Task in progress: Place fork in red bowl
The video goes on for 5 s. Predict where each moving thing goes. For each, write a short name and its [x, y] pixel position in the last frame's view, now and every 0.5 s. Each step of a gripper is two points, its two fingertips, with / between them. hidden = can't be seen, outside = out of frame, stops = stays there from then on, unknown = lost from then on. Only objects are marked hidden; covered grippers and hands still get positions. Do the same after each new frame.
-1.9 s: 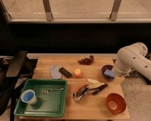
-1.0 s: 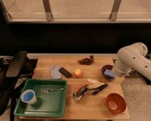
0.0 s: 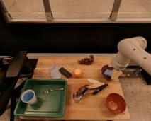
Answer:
robot's right gripper: [113, 80]/[109, 67] [97, 77]/[93, 64] [88, 79]/[82, 66] [87, 79]/[81, 66] [76, 83]/[69, 70] [65, 89]/[58, 77] [59, 94]/[51, 83] [59, 95]/[50, 84] [55, 97]/[47, 86] [56, 97]/[50, 86] [57, 96]/[51, 88]

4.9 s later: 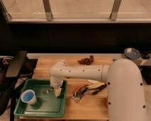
metal fork: [53, 90] [53, 92] [54, 93] [53, 88] [59, 85] [74, 86] [79, 87] [86, 88] [97, 89] [103, 91] [104, 91]
robot's right gripper: [57, 97]/[51, 87] [54, 94]/[53, 91] [54, 93]/[53, 92] [52, 88]/[52, 87] [60, 84]/[60, 83] [78, 87]/[77, 86] [79, 87]/[79, 86] [84, 88]/[83, 87] [100, 91]/[100, 90] [105, 92]/[105, 91] [106, 92]/[105, 91]

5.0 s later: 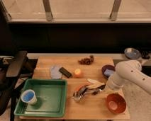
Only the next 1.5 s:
metal fork: [104, 91] [121, 95] [123, 100] [123, 104]
robot's right gripper: [106, 92]/[105, 91] [119, 96]/[119, 95] [125, 103]/[125, 101] [122, 110]/[123, 99]

